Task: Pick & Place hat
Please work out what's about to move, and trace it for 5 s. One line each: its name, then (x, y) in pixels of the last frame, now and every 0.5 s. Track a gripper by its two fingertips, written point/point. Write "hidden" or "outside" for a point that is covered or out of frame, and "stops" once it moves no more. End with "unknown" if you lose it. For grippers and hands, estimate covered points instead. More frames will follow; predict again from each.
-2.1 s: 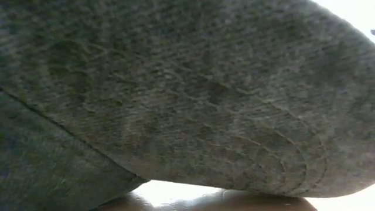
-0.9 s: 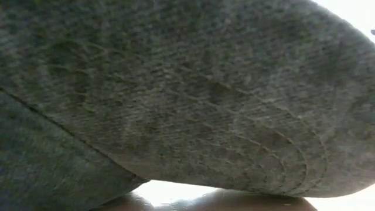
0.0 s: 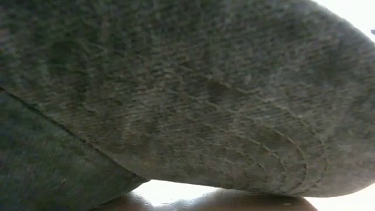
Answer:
dark green baseball cap: hidden hidden hidden hidden hidden hidden (149, 43) (162, 25) (176, 5) (180, 0) hidden
dark green baseball cap: (164, 103) (164, 103) (164, 103) (164, 103) (148, 96) (109, 78) (69, 61) hidden hidden hidden hidden

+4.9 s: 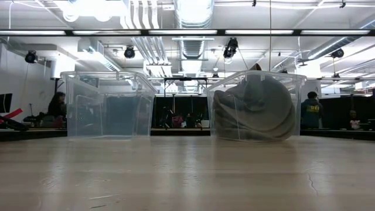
dark green baseball cap: hidden hidden hidden hidden hidden (101, 21) (102, 38) (110, 55) (115, 68) (117, 79) (117, 110)
left gripper: outside outside outside outside outside (74, 23)/(77, 20) (72, 36)/(75, 34) (80, 50)/(84, 48) (86, 61)/(89, 59) (94, 70)/(98, 68) (89, 72)/(101, 68)

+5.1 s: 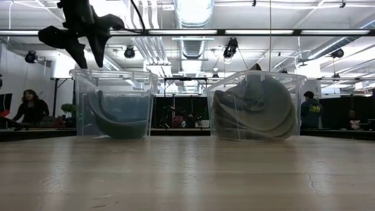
dark green baseball cap: hidden hidden hidden hidden hidden hidden hidden (23, 68) (38, 33) (43, 31) (43, 32)
right gripper: outside outside outside outside outside outside outside (205, 9)/(208, 5) (174, 10)/(178, 7) (145, 17)/(149, 4) (129, 11)/(131, 4)

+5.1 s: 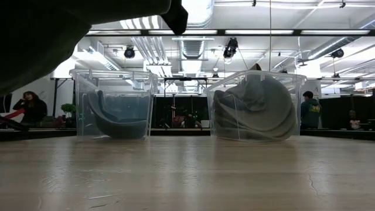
dark green baseball cap: (42, 32) (47, 61) (78, 49) hidden hidden hidden hidden hidden hidden hidden hidden
right gripper: (126, 9)/(128, 5) (122, 24)/(124, 19) (120, 32)/(122, 27) outside outside outside outside outside outside outside outside

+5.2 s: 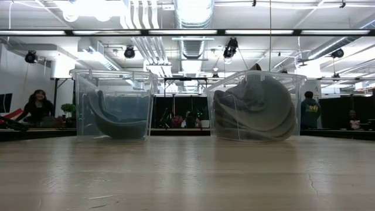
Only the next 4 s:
dark green baseball cap: hidden hidden (130, 2) (118, 25) (114, 49) (122, 73) (123, 98) (122, 105) (122, 105)
left gripper: outside outside outside (96, 31)/(99, 27) (90, 47)/(93, 44) (99, 64)/(103, 61) (100, 67)/(109, 62) outside outside

